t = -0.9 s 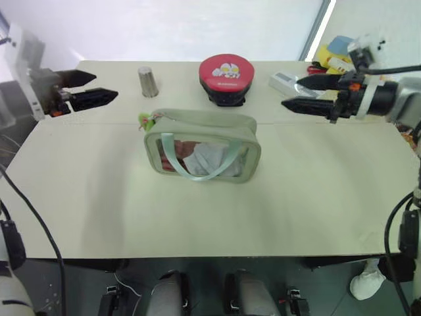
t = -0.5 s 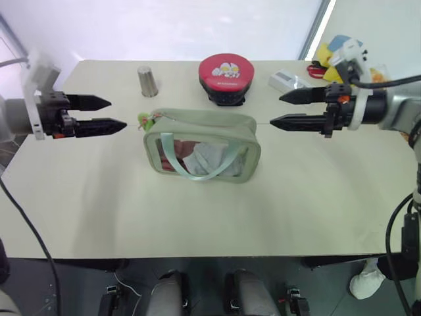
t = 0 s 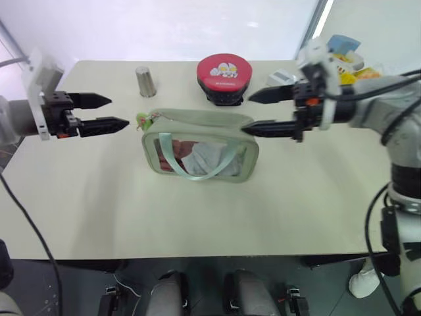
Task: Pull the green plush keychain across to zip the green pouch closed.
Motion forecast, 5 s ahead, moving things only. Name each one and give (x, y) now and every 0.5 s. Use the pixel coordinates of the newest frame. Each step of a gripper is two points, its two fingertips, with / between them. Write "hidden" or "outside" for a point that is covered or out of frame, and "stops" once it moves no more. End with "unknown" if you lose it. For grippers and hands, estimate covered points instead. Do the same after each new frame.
green pouch with clear window: (202, 145) (202, 145) (196, 120) (215, 128) (222, 128) (222, 131) (222, 134) (221, 135) (220, 135) (220, 134) (217, 134)
green plush keychain: (146, 121) (146, 121) (145, 89) (165, 103) (169, 108) (168, 110) (167, 112) (167, 113) (167, 112) (164, 106) (184, 99)
left gripper: (112, 101)/(130, 122) (121, 106)/(139, 130) (118, 105)/(137, 129) (118, 104)/(138, 127) (121, 103)/(140, 125) (121, 100)/(141, 120) (122, 97)/(142, 114) (142, 101)/(158, 118) (161, 107)/(167, 117) (160, 100)/(162, 104) (179, 92)/(182, 97)
right gripper: (247, 99)/(240, 129) (228, 132)/(224, 148) (226, 104)/(220, 112) (241, 120)/(237, 128) (248, 115)/(244, 123) (251, 120)/(247, 128) (255, 126)/(251, 132) (255, 130)/(252, 137) (254, 131)/(251, 138) (253, 125)/(250, 132) (250, 124)/(246, 130)

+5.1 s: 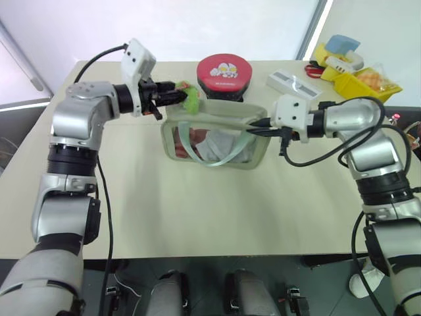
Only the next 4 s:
green pouch with clear window: (216, 134) (216, 134) (216, 133) (215, 133) (217, 133) (219, 132) (220, 132) (225, 127) (225, 132)
green plush keychain: (189, 97) (201, 99) (200, 99) (200, 98) (201, 97) (208, 92) (227, 76) (301, 80) (287, 136)
left gripper: (184, 90)/(187, 96) (162, 80)/(174, 101) (164, 119)/(172, 133) (170, 122)/(173, 125) (172, 121)/(174, 123) (174, 121)/(176, 123) (175, 122)/(177, 124) (180, 124)/(183, 127) (182, 125)/(184, 128)
right gripper: (249, 124)/(245, 130) (248, 124)/(245, 130) (248, 122)/(244, 130) (241, 106)/(236, 120) (218, 58)/(206, 81) (210, 81)/(196, 100) (220, 73)/(218, 77) (295, 78)/(295, 83) (278, 130)/(277, 139)

